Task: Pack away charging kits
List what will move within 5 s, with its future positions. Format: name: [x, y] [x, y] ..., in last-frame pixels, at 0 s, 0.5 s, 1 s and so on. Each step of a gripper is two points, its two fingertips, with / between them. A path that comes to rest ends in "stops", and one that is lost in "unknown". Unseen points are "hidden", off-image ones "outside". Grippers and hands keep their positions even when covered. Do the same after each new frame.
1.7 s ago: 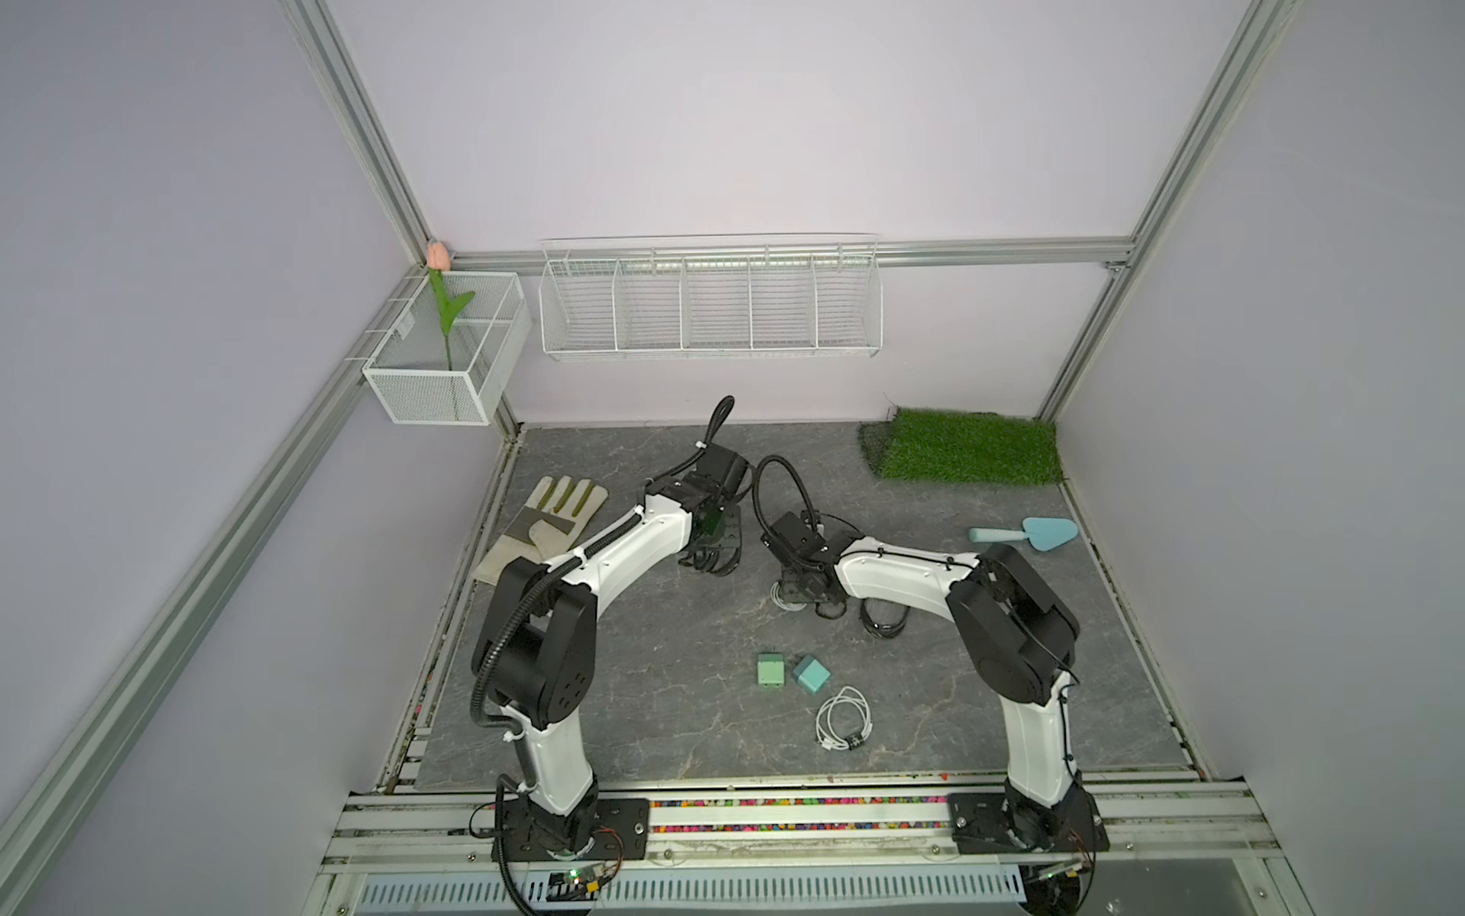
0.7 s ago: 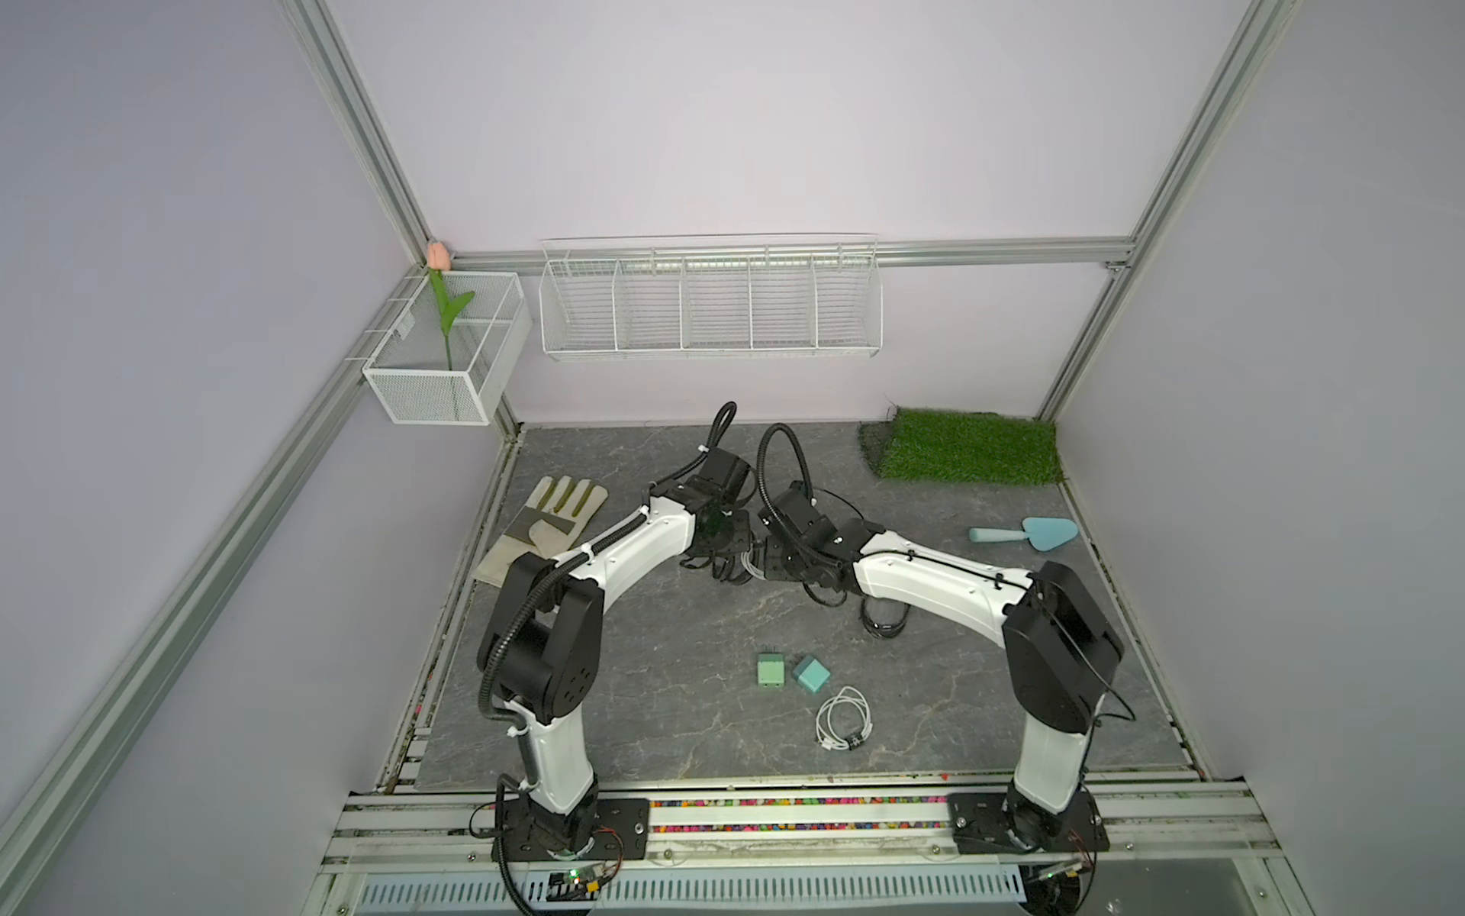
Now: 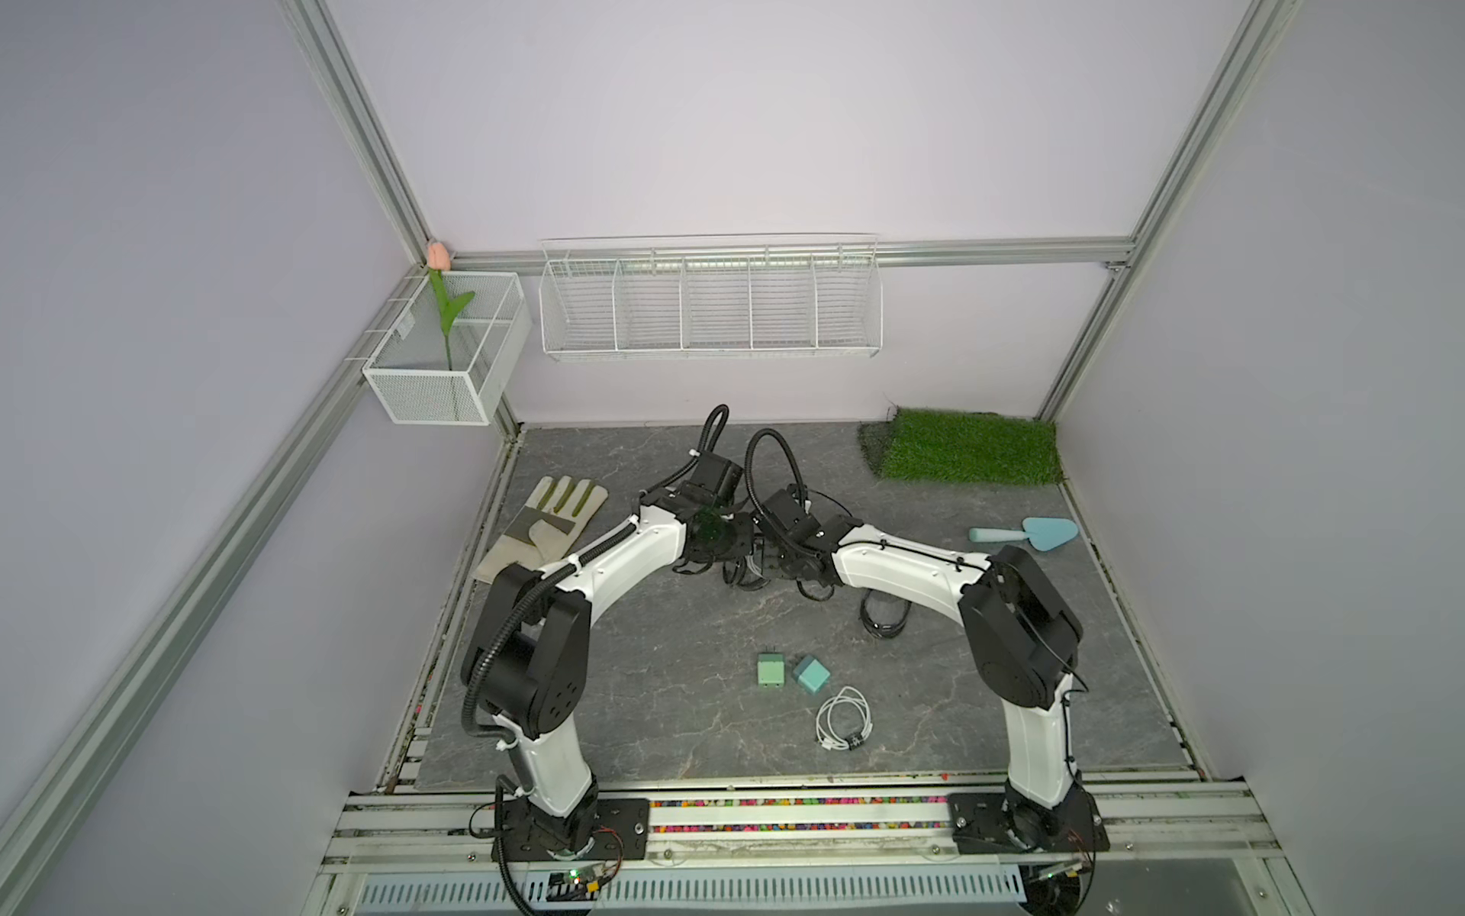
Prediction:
robot's right gripper: [782, 557]/[785, 557] [783, 551]/[786, 551] [780, 559]/[782, 559] [776, 562]/[786, 562] [769, 563]/[794, 562] [777, 587]/[806, 583] [781, 662]/[813, 648] [791, 679]/[827, 660] [788, 683]/[820, 665] [801, 668]/[823, 658] [749, 573]/[773, 569]

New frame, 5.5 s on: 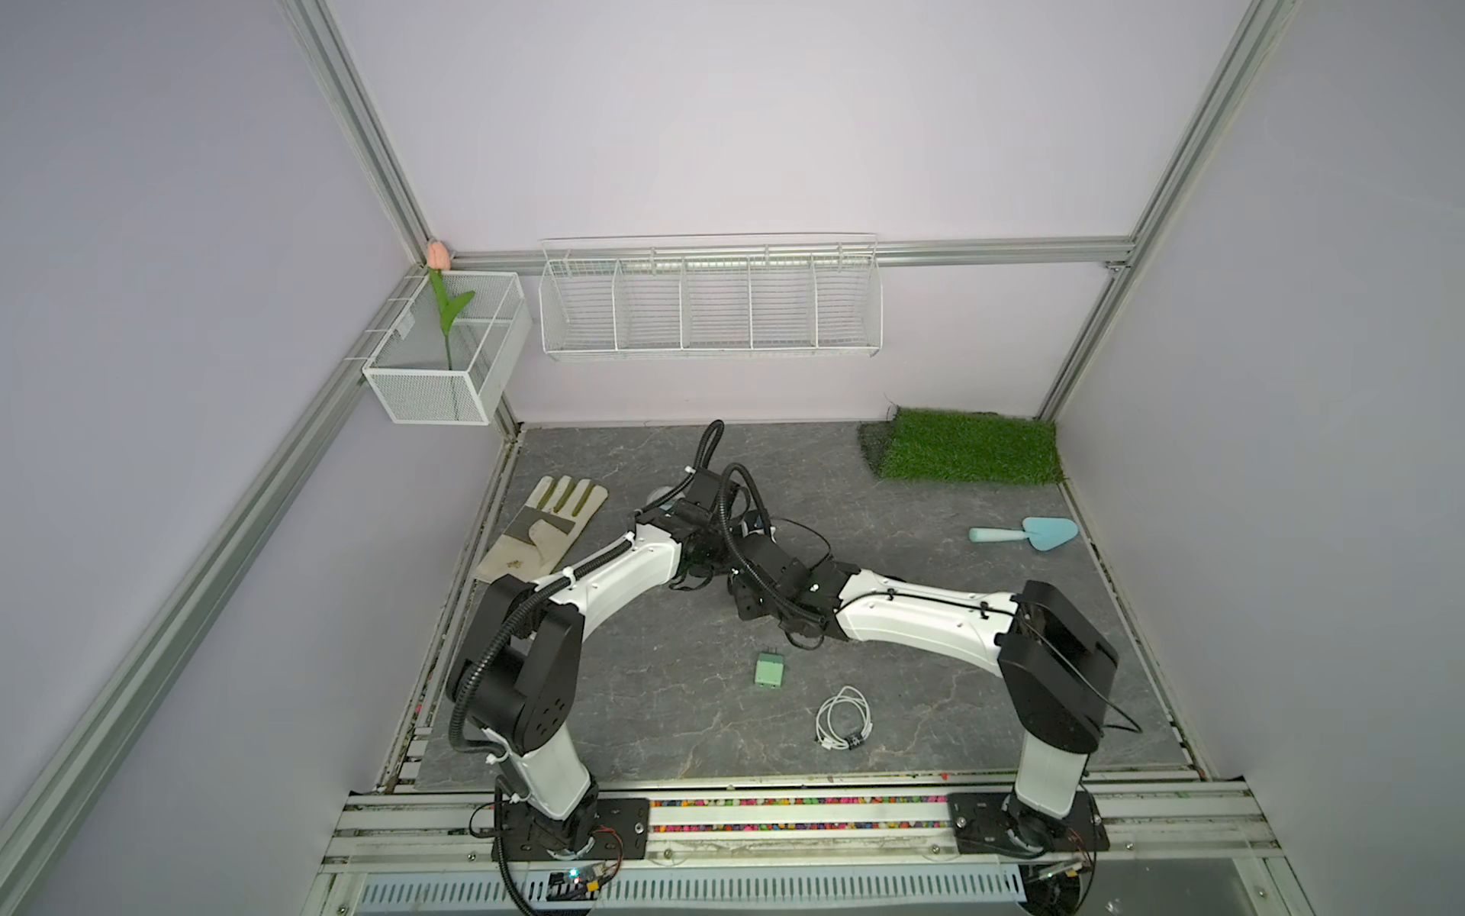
robot's left gripper: [743, 559]/[745, 558] [745, 556]/[748, 556] [748, 559]/[750, 559] [754, 560]/[757, 560] [752, 562]/[754, 561] [753, 564]/[756, 563] [754, 565]/[756, 564] [755, 565]/[757, 564] [756, 565]/[758, 565] [753, 565]/[756, 565] [726, 534]/[756, 527]
robot's right gripper: [742, 581]/[765, 575] [777, 564]/[800, 562] [757, 564]/[780, 563] [758, 572]/[780, 571] [752, 575]/[780, 573] [757, 575]/[776, 574] [762, 575]/[770, 575] [768, 575]/[783, 575] [758, 581]/[767, 581] [753, 581]/[764, 581] [774, 576]/[797, 577]

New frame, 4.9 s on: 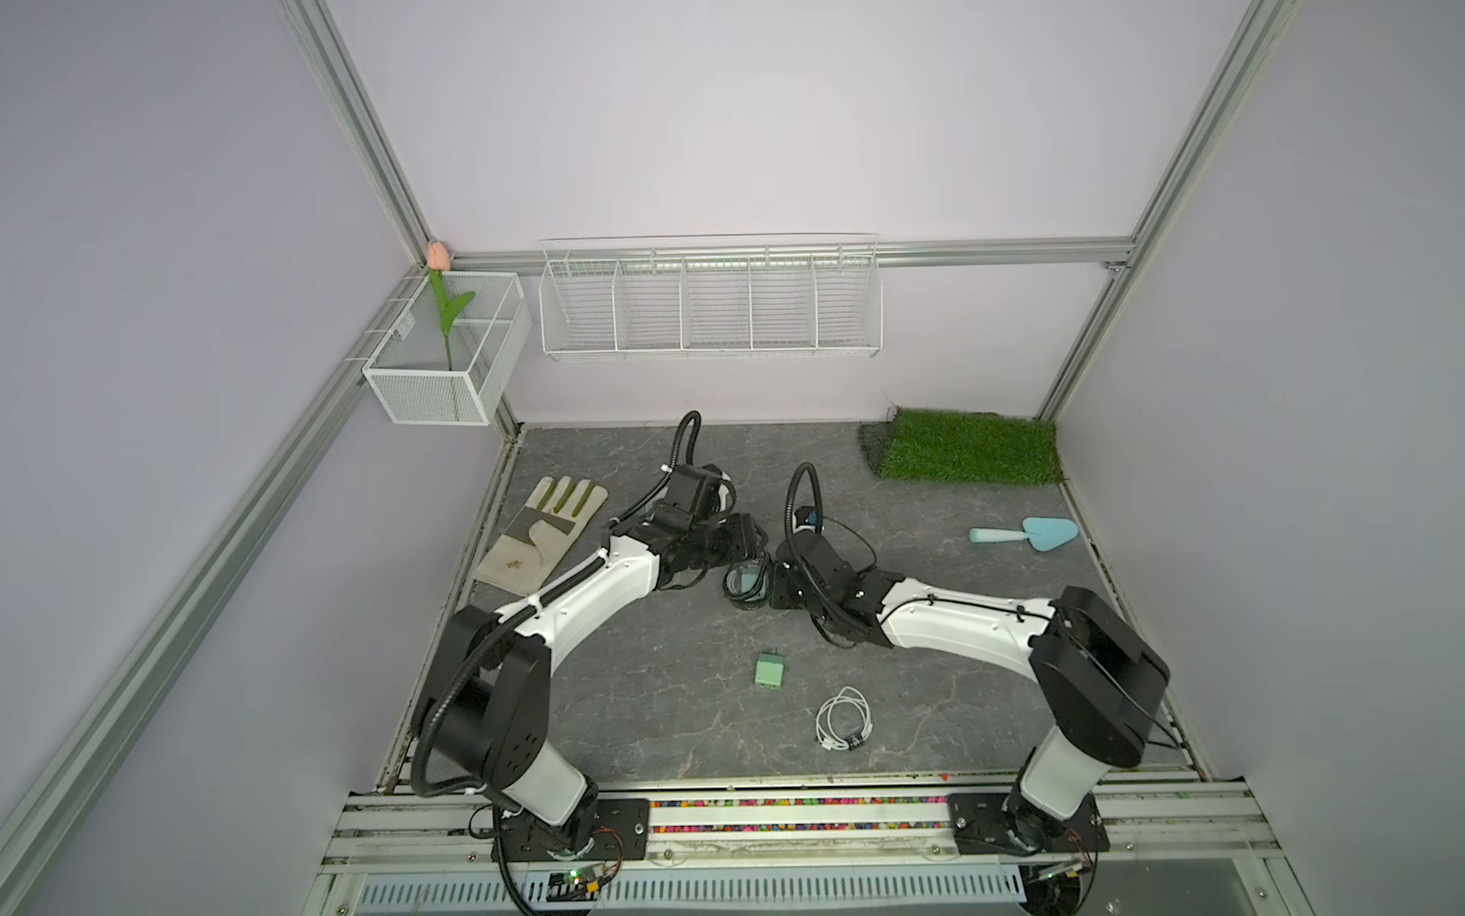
robot's left gripper: [736, 546]/[766, 540] [691, 577]/[719, 570] [715, 580]/[734, 574] [727, 577]/[745, 572] [727, 575]/[749, 570] [718, 577]/[748, 568] [701, 557]/[730, 546] [708, 577]/[733, 567] [727, 584]/[748, 574] stops

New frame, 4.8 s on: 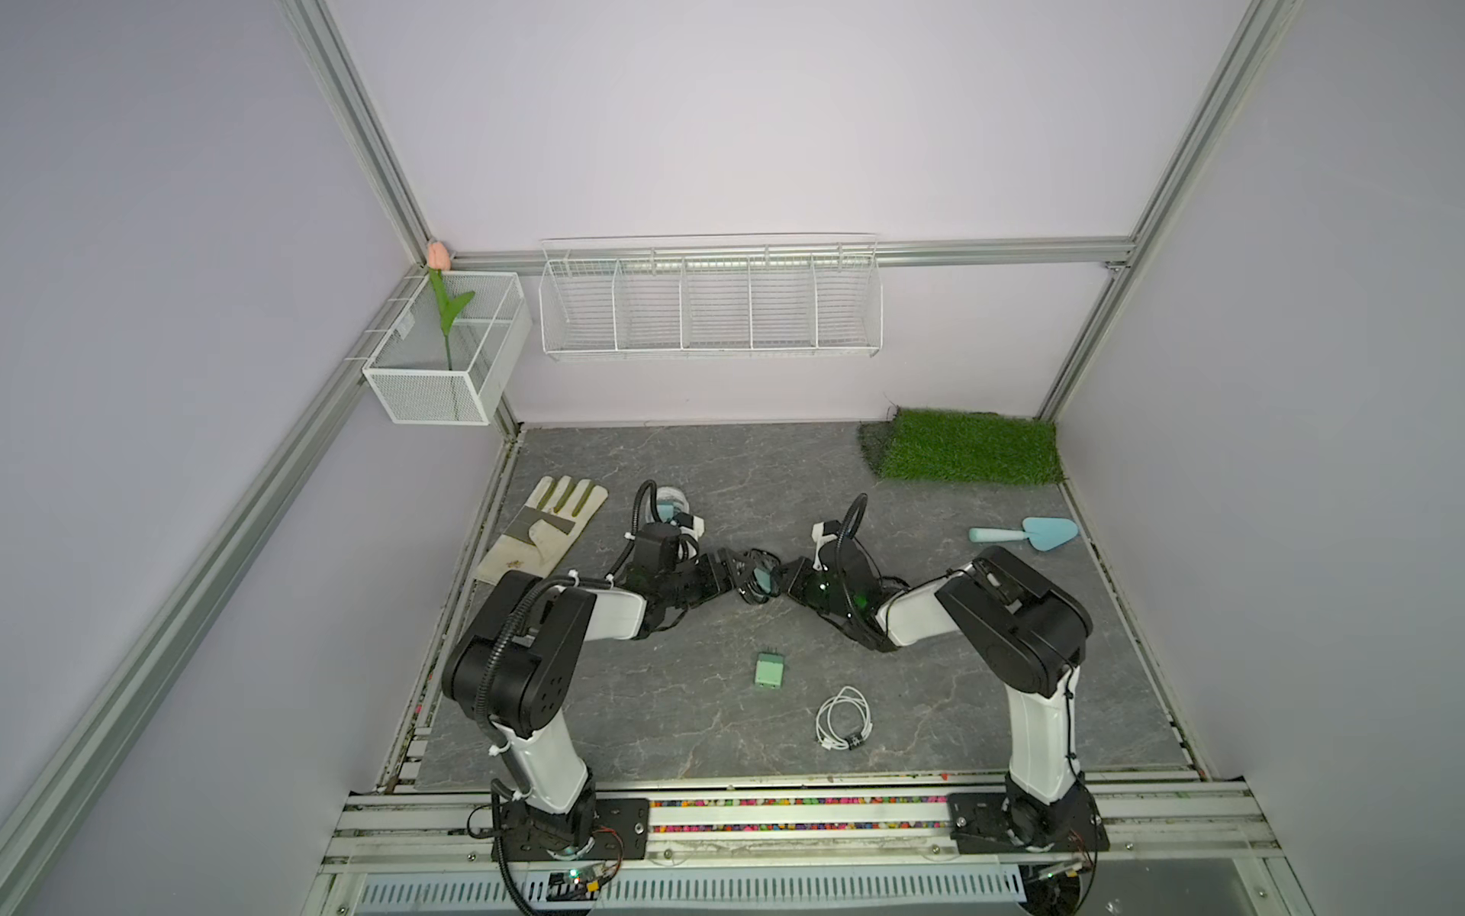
clear pouch with black zipper rim: [758, 577] [751, 579] [744, 582] [742, 584] [742, 586] [747, 567] [751, 547] [758, 526] [768, 513] stops
coiled white cable: [758, 572] [751, 575] [744, 577] [742, 579] [742, 582] [746, 561] [750, 541] [756, 519] [768, 503] [776, 506] [765, 511]
teal charger cube: [765, 582] [755, 584] [748, 589] [746, 591] [746, 591] [750, 574] [753, 558] [758, 542] [767, 534] stops
robot's left gripper: [724, 581]/[754, 567] [730, 575]/[757, 562] [736, 582]/[758, 573] [738, 580]/[763, 569] [735, 582]/[753, 575] [736, 588]/[753, 581] [742, 585]/[752, 580] [756, 519]/[764, 518] [767, 506]/[773, 509] [776, 512]/[781, 516] [772, 518]/[784, 529]
robot's right gripper: [772, 572]/[773, 573] [767, 572]/[768, 573] [758, 575]/[759, 575] [756, 576]/[758, 576] [754, 577]/[756, 577] [753, 580]/[755, 580] [752, 575]/[772, 578] [761, 536]/[788, 538] [769, 515]/[785, 511] [764, 505]/[772, 502] [767, 494]/[771, 493]

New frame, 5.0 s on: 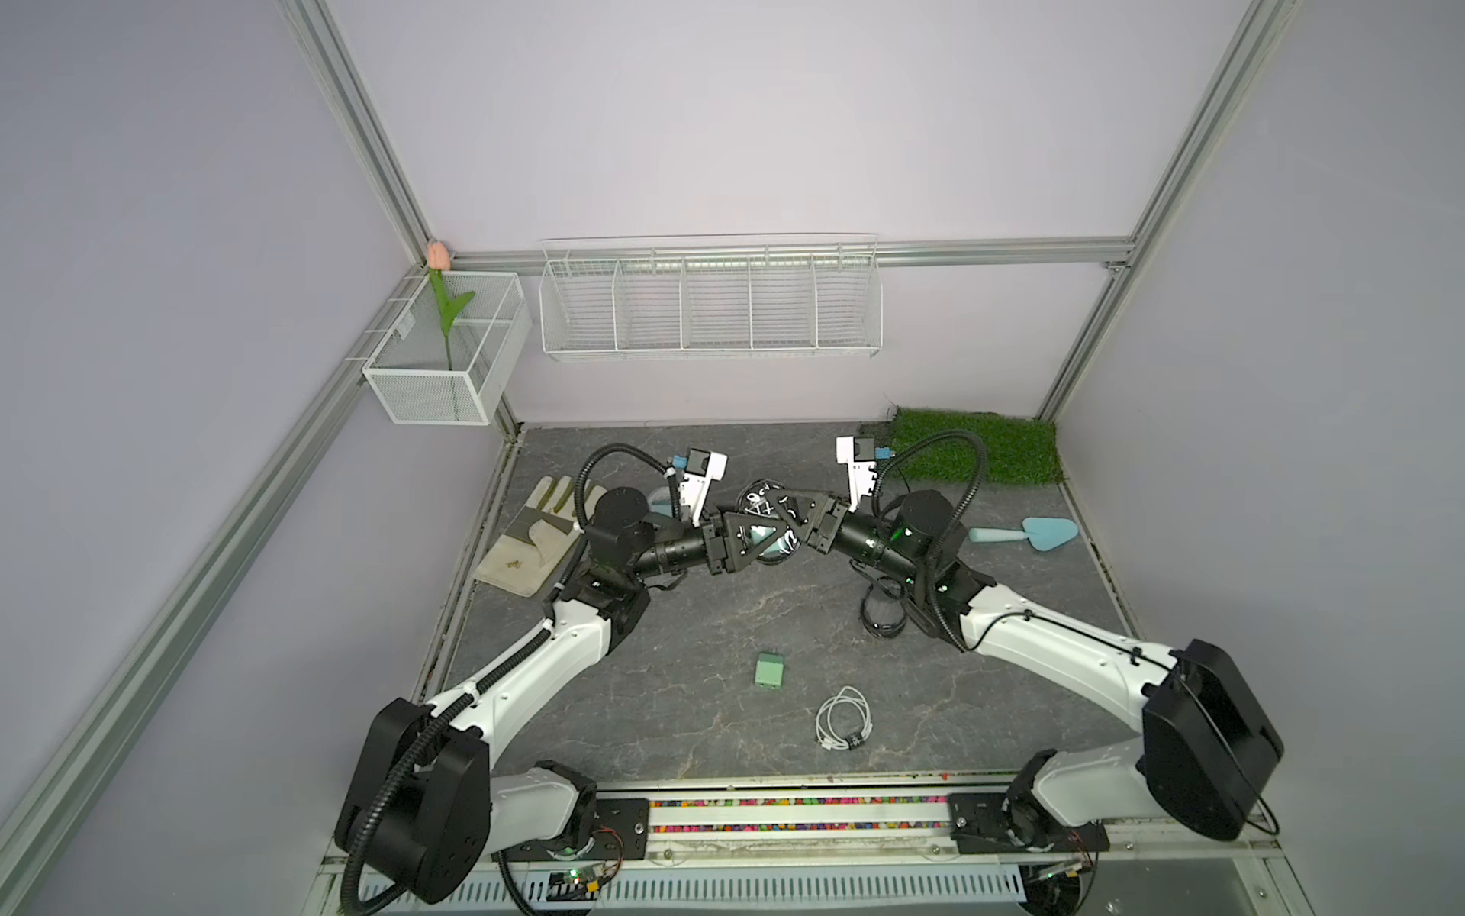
clear pouch with black zipper rim: [769, 522] [762, 522] [755, 523] [737, 518] [707, 492] [744, 490] [738, 483] [734, 481] stops
coiled white cable: [765, 511] [760, 515] [751, 517] [732, 511] [703, 488] [739, 485] [732, 475] [727, 472] stops
teal charger cube: [771, 540] [767, 540] [759, 540] [744, 531] [721, 506] [746, 506] stops
robot's left gripper: [772, 518]/[784, 529] [769, 517]/[781, 526] [768, 518]/[776, 523] [745, 505]/[754, 505] [707, 476]/[716, 471] [748, 474]/[760, 476] [743, 463]/[756, 469] [739, 460]/[753, 466] stops
robot's right gripper: [767, 494]/[771, 493] [761, 493]/[769, 492] [760, 501]/[765, 500] [781, 502]/[805, 496] [741, 564]/[760, 548] [711, 569]/[725, 551] [732, 562]/[745, 543] [715, 552]/[727, 534] [710, 542]/[719, 530] stops

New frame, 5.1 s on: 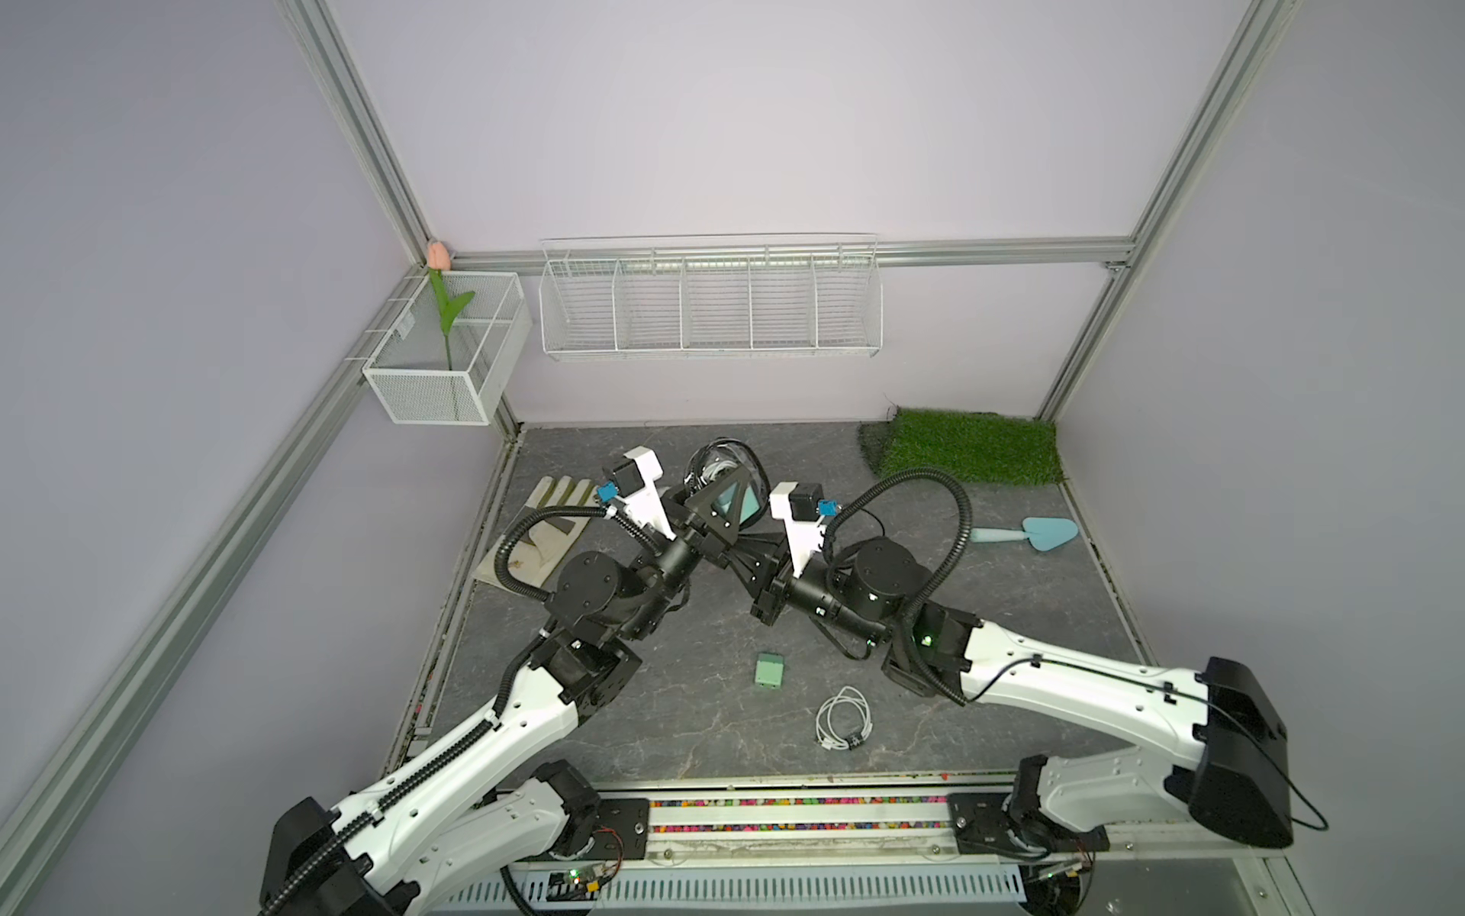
clear pouch with black zipper rim: [726, 485] [715, 496] [712, 495] [738, 508] [770, 526] [776, 519] [778, 513] [782, 513] [772, 509] [777, 518] [769, 522]
coiled white cable: [719, 479] [708, 489] [705, 488] [733, 502] [769, 519] [776, 512] [778, 506] [782, 506] [772, 502] [777, 511] [769, 515]
teal charger cube: [739, 502] [727, 513] [722, 513] [746, 527] [773, 544] [777, 534] [779, 526] [784, 525] [774, 520] [779, 529] [769, 538]
robot's left gripper: [729, 464]/[742, 469] [713, 477]/[727, 480] [715, 473]/[729, 476] [754, 494]/[765, 501] [787, 517]/[793, 530] [795, 508]/[800, 523] [786, 507]/[802, 538] [776, 510]/[789, 527] [775, 503]/[791, 523] [773, 502]/[792, 531] [783, 512]/[792, 528]
robot's right gripper: [715, 539]/[716, 538] [746, 543]/[747, 542] [739, 549]/[763, 528] [800, 554]/[828, 518] [775, 558]/[793, 523] [767, 556]/[770, 540] [767, 545]/[774, 532] [777, 544]/[785, 531] [767, 539]/[775, 526] [777, 550]/[785, 535] [767, 554]/[774, 540]

